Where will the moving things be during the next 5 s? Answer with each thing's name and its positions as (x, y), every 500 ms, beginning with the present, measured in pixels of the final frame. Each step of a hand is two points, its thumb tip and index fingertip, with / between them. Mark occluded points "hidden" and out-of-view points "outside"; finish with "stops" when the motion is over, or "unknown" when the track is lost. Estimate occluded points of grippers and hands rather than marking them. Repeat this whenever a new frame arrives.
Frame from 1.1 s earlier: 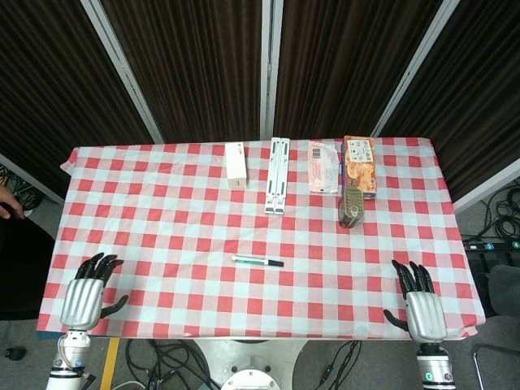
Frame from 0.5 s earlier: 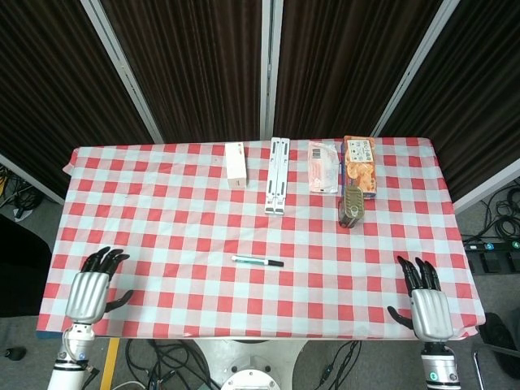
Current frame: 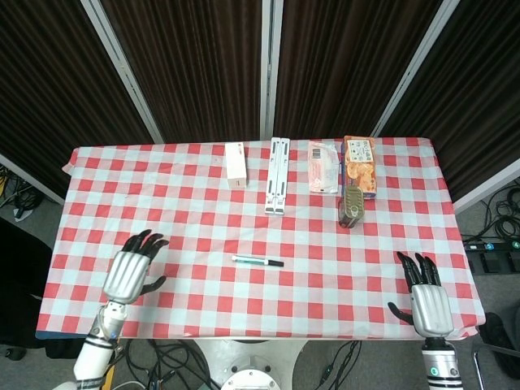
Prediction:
teal and white marker pen: (253, 260) (253, 260) (253, 260) (253, 260) (253, 260) (253, 260) (257, 258) (265, 254) (269, 252) stops
black marker cap: (275, 263) (275, 263) (275, 263) (275, 263) (275, 263) (276, 262) (281, 256) (291, 252) (295, 251) stops
left robot hand: (164, 278)/(167, 242) (219, 265)/(226, 239) (238, 273)/(247, 247) (242, 270)/(253, 247) (243, 267)/(252, 249) (243, 265)/(250, 252) (247, 262)/(253, 249) (254, 259)/(261, 243) (257, 257)/(264, 242) stops
right robot hand: (389, 304)/(398, 253) (392, 302)/(402, 250) (392, 302)/(402, 250) (392, 303)/(401, 251) (392, 304)/(401, 253) (391, 304)/(401, 253) (388, 299)/(396, 250) (364, 278)/(362, 242) (320, 261)/(315, 243) (299, 259)/(295, 246) (294, 257)/(291, 248)
bystander's human hand: outside (14, 233)/(10, 238) (22, 230)/(15, 237) (37, 195)/(34, 201) (37, 188)/(33, 194) (36, 227)/(29, 233) (32, 197)/(26, 204) (37, 177)/(31, 183) (39, 208)/(34, 215) (37, 211)/(30, 219) (43, 192)/(36, 200)

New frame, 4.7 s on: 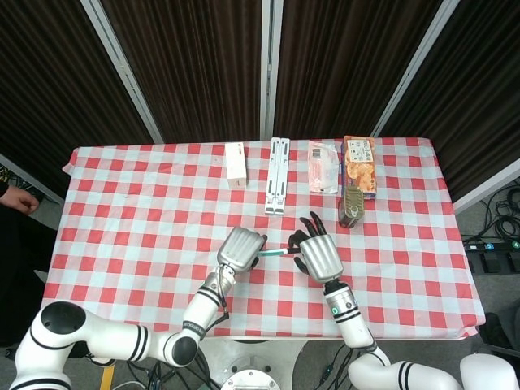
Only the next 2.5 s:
teal and white marker pen: (271, 252) (272, 254) (267, 254) (255, 254) (240, 261) (237, 269)
black marker cap: (296, 250) (297, 253) hidden hidden hidden (327, 247)
left robot hand: (258, 258)/(265, 242) (260, 259)/(266, 244) (253, 260)/(259, 244) (240, 261)/(246, 243) (221, 259)/(227, 237) (212, 255)/(217, 229)
right robot hand: (295, 258)/(291, 246) (293, 256)/(291, 249) (302, 254)/(300, 248) (311, 256)/(310, 250) (322, 263)/(319, 246) (328, 269)/(323, 233)
bystander's human hand: (37, 204)/(30, 211) (47, 184)/(41, 192) (41, 204)/(34, 212) (36, 203)/(30, 210) (36, 192)/(29, 200) (37, 206)/(28, 214)

